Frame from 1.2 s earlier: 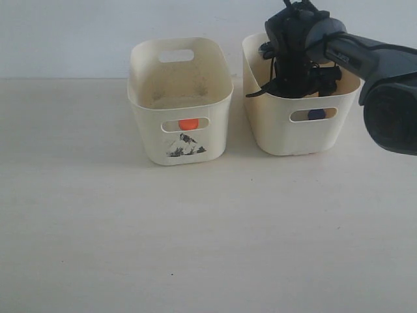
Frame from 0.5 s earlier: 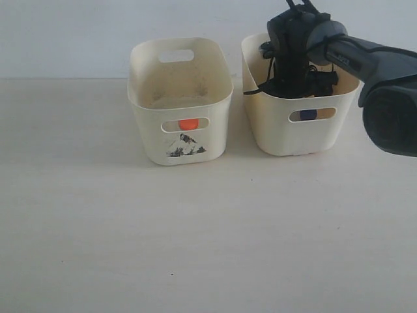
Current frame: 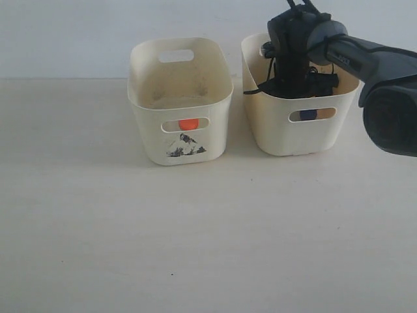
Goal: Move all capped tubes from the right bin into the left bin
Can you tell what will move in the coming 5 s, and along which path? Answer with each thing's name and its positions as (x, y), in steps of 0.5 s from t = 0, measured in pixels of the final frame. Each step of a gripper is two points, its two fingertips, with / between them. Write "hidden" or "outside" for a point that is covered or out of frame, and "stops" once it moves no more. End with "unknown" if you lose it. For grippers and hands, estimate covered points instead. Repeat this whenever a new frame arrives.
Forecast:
blue-capped tube: (308, 113) (301, 114) (293, 115) (296, 86) (253, 36) (191, 40) (197, 74) (203, 108) (205, 122) stops
robot's right gripper: (264, 112)/(307, 106) (261, 107)/(302, 104) (273, 107)/(288, 106) (279, 97)/(295, 95) (213, 16)/(231, 22) (161, 12)/(181, 13) (186, 21)/(186, 21) (187, 36)/(187, 36) (228, 80)/(228, 80) (244, 75)/(244, 75) (238, 60)/(239, 60)

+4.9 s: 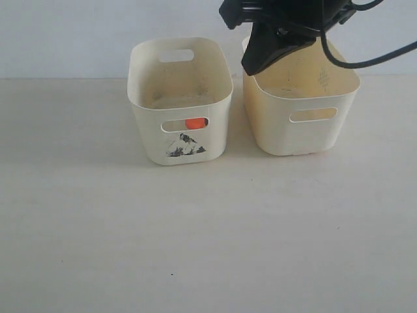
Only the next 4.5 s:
robot's right gripper: (240, 63)/(240, 63) outside outside outside outside outside stops

